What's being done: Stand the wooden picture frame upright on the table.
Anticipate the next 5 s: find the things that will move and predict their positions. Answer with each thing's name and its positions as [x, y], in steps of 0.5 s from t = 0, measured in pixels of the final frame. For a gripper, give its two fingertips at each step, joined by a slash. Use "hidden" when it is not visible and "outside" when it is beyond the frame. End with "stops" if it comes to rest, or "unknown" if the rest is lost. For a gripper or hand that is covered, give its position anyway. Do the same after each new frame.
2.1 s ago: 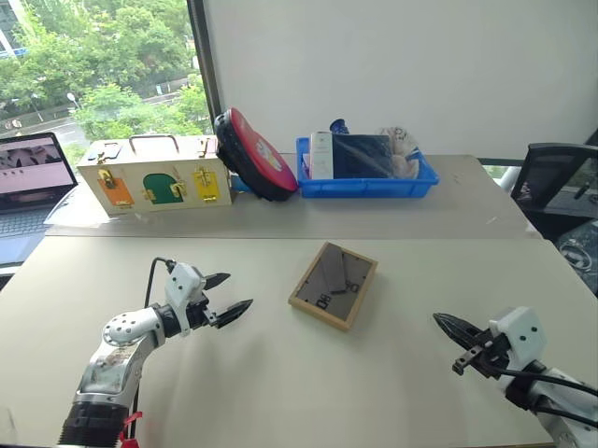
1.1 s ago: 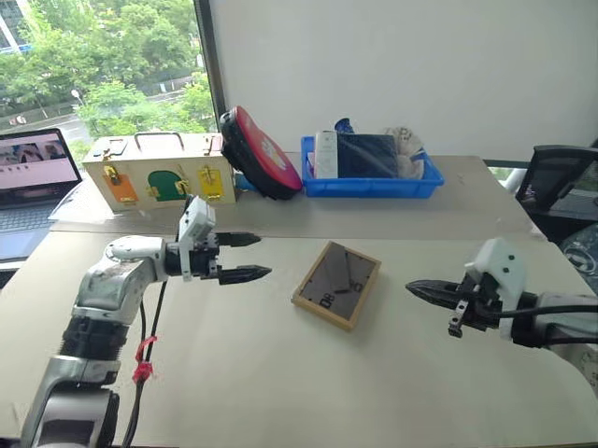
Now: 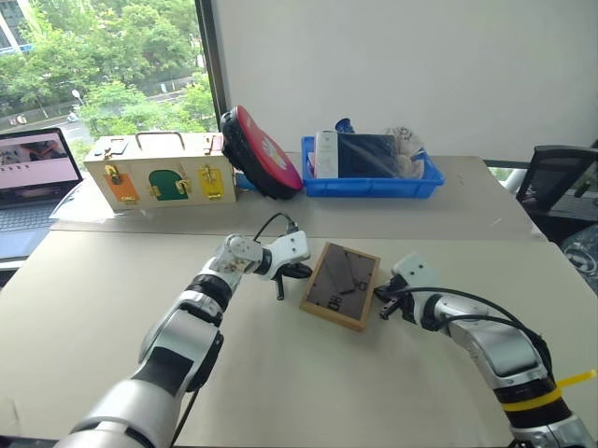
wooden picture frame: [340, 286] [313, 310] [306, 307] [309, 305] [305, 307] [305, 328] [304, 328] [304, 327] [298, 327] stops
left gripper: [311, 271]/[311, 274] [281, 298]/[280, 301] [259, 302]/[258, 304] [236, 306]/[236, 309] [273, 311]/[273, 315] [275, 339]/[275, 343] [267, 332]/[267, 335] [258, 324]/[258, 328] [237, 323]/[240, 329] [217, 321]/[222, 329] [264, 329]/[270, 326]
right gripper: [375, 289]/[375, 292] [349, 311]/[349, 315] [339, 310]/[339, 314] [343, 307]/[343, 310] [339, 307]/[339, 310] [334, 316]/[334, 320] [337, 329]/[337, 332] [344, 336]/[344, 340] [361, 337]/[360, 340] [377, 337]/[377, 340] [354, 338]/[354, 341]

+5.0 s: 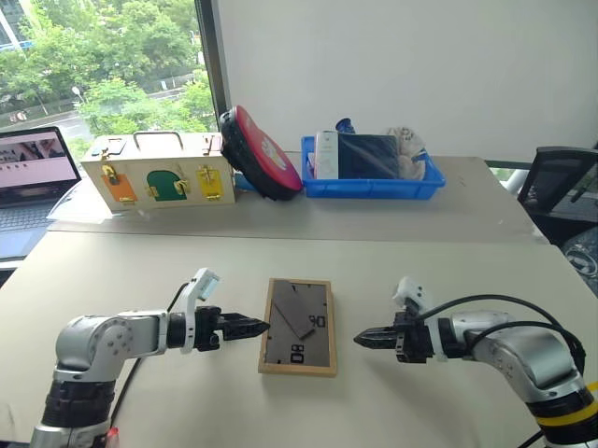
wooden picture frame: [298, 326] [293, 322] [292, 317] [281, 303] [301, 296] [302, 296] [299, 289] [293, 288] [289, 290] [285, 297] [282, 297]
left gripper: [264, 329]/[270, 326] [286, 337]/[295, 334] [290, 342]/[299, 346] [282, 328]/[289, 333] [302, 320]/[309, 324] [303, 319]/[309, 324] [300, 313]/[307, 317] [294, 312]/[301, 315] [289, 311]/[295, 313] [283, 322]/[289, 322] [272, 322]/[279, 321]
right gripper: [354, 338]/[354, 341] [330, 332]/[330, 335] [331, 327]/[331, 329] [340, 287]/[338, 293] [313, 271]/[305, 295] [303, 269]/[291, 308] [328, 278]/[324, 320] [353, 282]/[349, 296] [332, 295]/[336, 264] [316, 293]/[318, 270] [310, 288]/[310, 276]

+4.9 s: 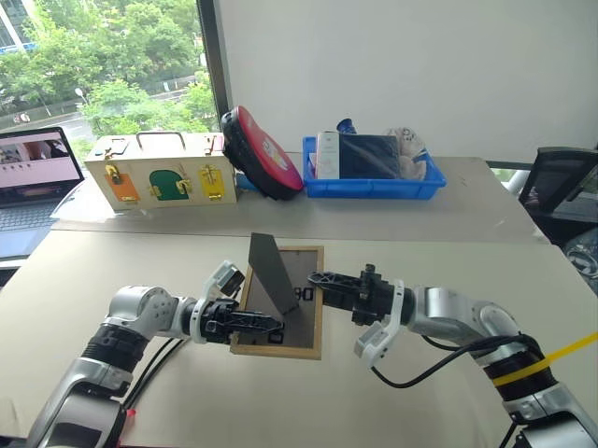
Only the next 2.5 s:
wooden picture frame: [280, 301] [292, 273] [306, 222] [302, 243] [299, 255] [294, 262]
left gripper: [278, 326]/[284, 326] [253, 298]/[258, 300] [241, 244]/[244, 278] [245, 274]/[249, 313] [241, 294]/[242, 336] [237, 300]/[236, 343]
right gripper: [308, 290]/[307, 278] [318, 274]/[320, 260] [329, 250]/[333, 233] [322, 264]/[325, 253] [315, 274]/[319, 265] [309, 284]/[314, 275]

